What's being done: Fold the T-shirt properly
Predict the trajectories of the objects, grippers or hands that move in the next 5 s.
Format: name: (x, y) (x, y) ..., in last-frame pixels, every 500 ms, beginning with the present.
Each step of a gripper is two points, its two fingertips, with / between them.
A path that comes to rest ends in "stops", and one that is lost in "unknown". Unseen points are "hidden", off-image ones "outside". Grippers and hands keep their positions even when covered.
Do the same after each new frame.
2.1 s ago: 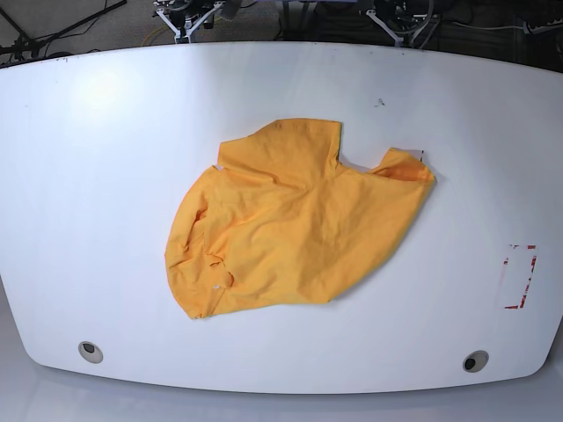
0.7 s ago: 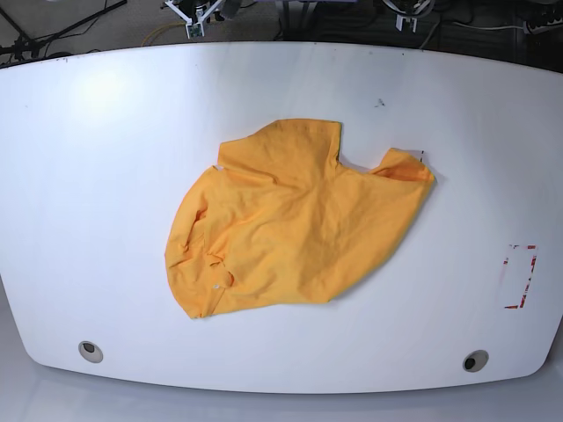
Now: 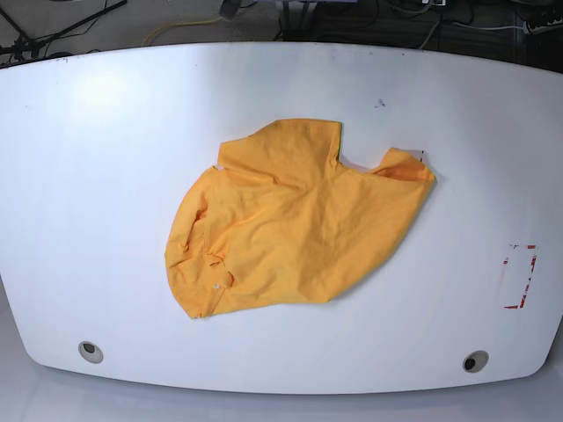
orange T-shirt: (290, 219) (290, 219) (290, 219) (290, 219) (290, 219) (290, 219) (293, 219) (301, 219) (308, 218) (313, 217) (316, 216)
robot's left gripper: (428, 1)/outside (438, 5)/(416, 0) (447, 28)/(408, 19) (447, 46)/(409, 38) (447, 48)/(408, 41) (448, 70)/(410, 62) (449, 83)/(410, 77) (449, 96)/(410, 90) (450, 102)/(411, 96) stops
robot's right gripper: outside outside (192, 43)/(175, 44) (209, 113)/(183, 116) (214, 195)/(188, 201) (214, 225)/(192, 225) (219, 224)/(199, 221) (254, 219)/(233, 217) (249, 219)/(227, 217) (251, 243)/(231, 240) (248, 241)/(228, 237)

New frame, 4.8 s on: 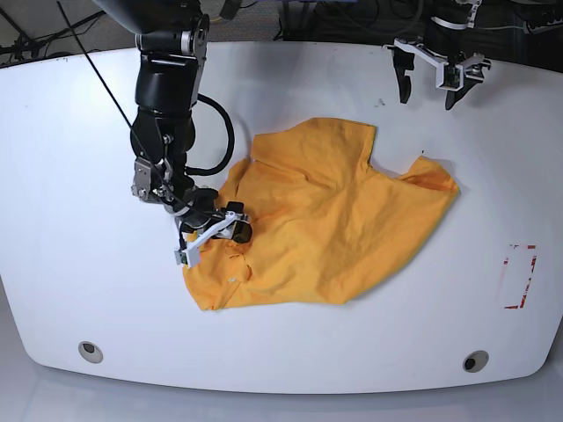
orange T-shirt: (313, 217) (320, 215) (320, 215) (318, 214) (316, 214) (309, 212) (299, 213) (304, 223) (329, 272) (334, 342) (322, 334)
robot's left gripper: (448, 106)/(410, 100) (451, 109)/(412, 102) (479, 139)/(440, 136) (476, 158)/(434, 159) (459, 163)/(420, 164) (431, 184)/(406, 184) (434, 192)/(433, 192) (489, 245)/(487, 245) (539, 342)/(537, 342) outside outside
robot's right gripper: (244, 242)/(225, 238) (255, 235)/(246, 233) (245, 244)/(245, 244) (238, 236)/(237, 236) (236, 232)/(235, 232) (230, 216)/(229, 216) (208, 235)/(207, 235) (173, 284)/(172, 284) (139, 378)/(138, 378) outside outside

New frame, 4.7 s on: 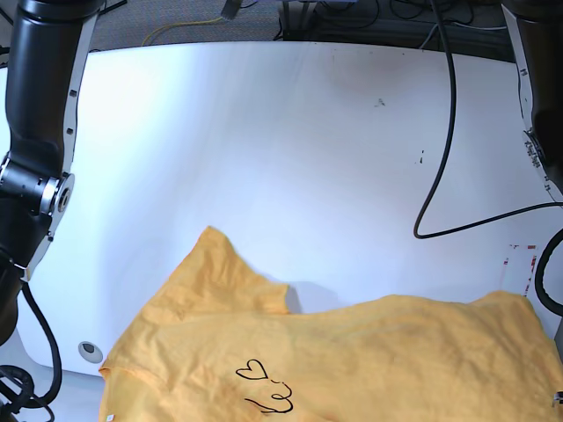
orange T-shirt: (330, 369) (317, 311) (303, 252) (299, 215) (301, 191) (302, 183) (308, 175) (314, 169) (316, 166) (312, 159) (306, 156)
robot's left gripper: outside (552, 383)/(550, 383) (493, 232)/(492, 232) (457, 138)/(456, 137) (455, 102)/(453, 101) (478, 99)/(458, 93) (506, 94)/(488, 94) (509, 91)/(491, 90) (517, 97)/(499, 95) (504, 84)/(485, 81) (513, 66)/(494, 64)
robot's right gripper: outside (80, 401)/(79, 401) (103, 256)/(102, 256) (124, 174)/(124, 174) (134, 146)/(127, 148) (118, 132)/(87, 130) (137, 93)/(114, 89) (189, 82)/(167, 81) (202, 73)/(198, 73) (170, 74)/(170, 74) (156, 83)/(155, 84)

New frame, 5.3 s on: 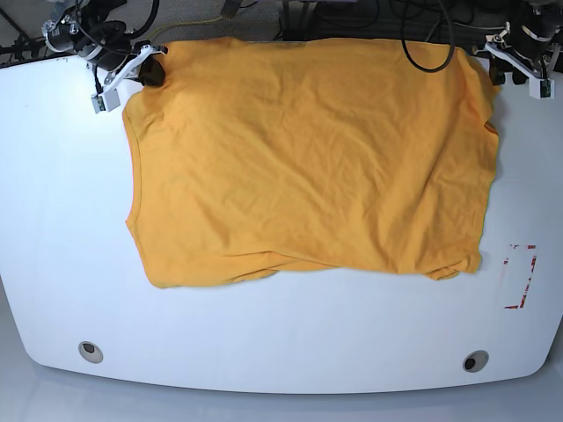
robot's left gripper: (518, 84)/(500, 85) (518, 90)/(501, 90) (501, 96)/(484, 95) (493, 93)/(491, 93) (514, 76)/(513, 75) (519, 65)/(515, 65) (533, 71)/(516, 71) (528, 75)/(512, 75) (510, 80)/(494, 79) (506, 70)/(505, 70) (516, 82)/(515, 82)
robot's right gripper: (158, 84)/(157, 84) (157, 85)/(157, 85) (158, 87)/(157, 88) (157, 89)/(157, 89) (158, 89)/(157, 90) (158, 92)/(157, 92) (158, 97)/(157, 97) (157, 98)/(156, 98) (157, 98)/(156, 98) (159, 99)/(158, 99) (162, 101)/(161, 101)

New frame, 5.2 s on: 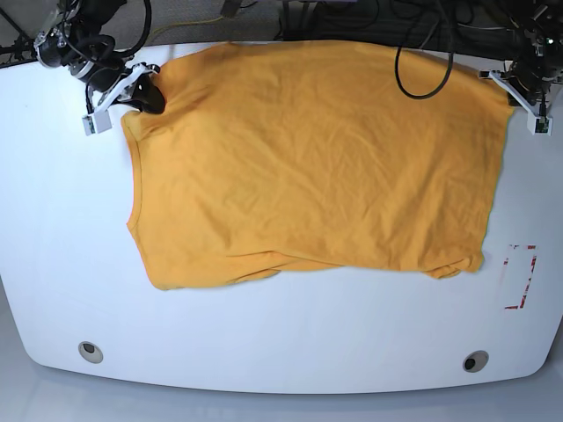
orange T-shirt: (310, 159) (305, 176) (293, 195) (287, 205) stops
robot's left gripper: (517, 106)/(516, 106) (514, 163)/(513, 163) (506, 197)/(505, 197) (475, 207)/(473, 207) (501, 205)/(478, 202) (463, 186)/(446, 183) (462, 184)/(445, 181) (462, 184)/(445, 181) (462, 182)/(445, 178) (467, 179)/(449, 175) (474, 162)/(455, 156)
robot's right gripper: (157, 114)/(156, 114) (149, 147)/(148, 147) (130, 175)/(129, 175) (129, 204)/(116, 201) (126, 157)/(106, 152) (163, 151)/(144, 146) (167, 135)/(160, 134) (146, 178)/(145, 178) (149, 220)/(149, 220) (131, 228)/(111, 227) (110, 177)/(85, 178)

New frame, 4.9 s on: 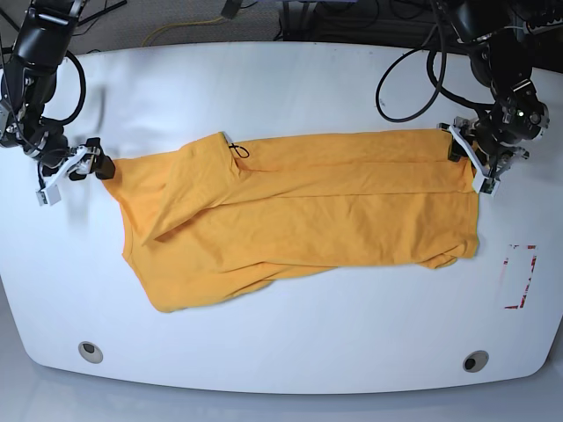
orange T-shirt: (287, 209) (287, 209) (287, 194) (287, 168) (287, 147) stops
robot's left gripper: (472, 168)/(454, 162) (469, 160)/(451, 155) (462, 149)/(455, 147) (466, 109)/(459, 106) (472, 107)/(456, 100) (469, 119)/(452, 112) (470, 119)/(454, 112) (470, 127)/(453, 120) (464, 126)/(447, 119) stops
robot's right gripper: (110, 182)/(86, 182) (127, 178)/(107, 178) (122, 156)/(120, 156) (106, 108)/(105, 109) (142, 113)/(115, 121) (173, 116)/(153, 124) (190, 192)/(171, 199) (131, 147)/(111, 152) (179, 132)/(161, 139) (197, 189)/(178, 197) (163, 139)/(135, 150)

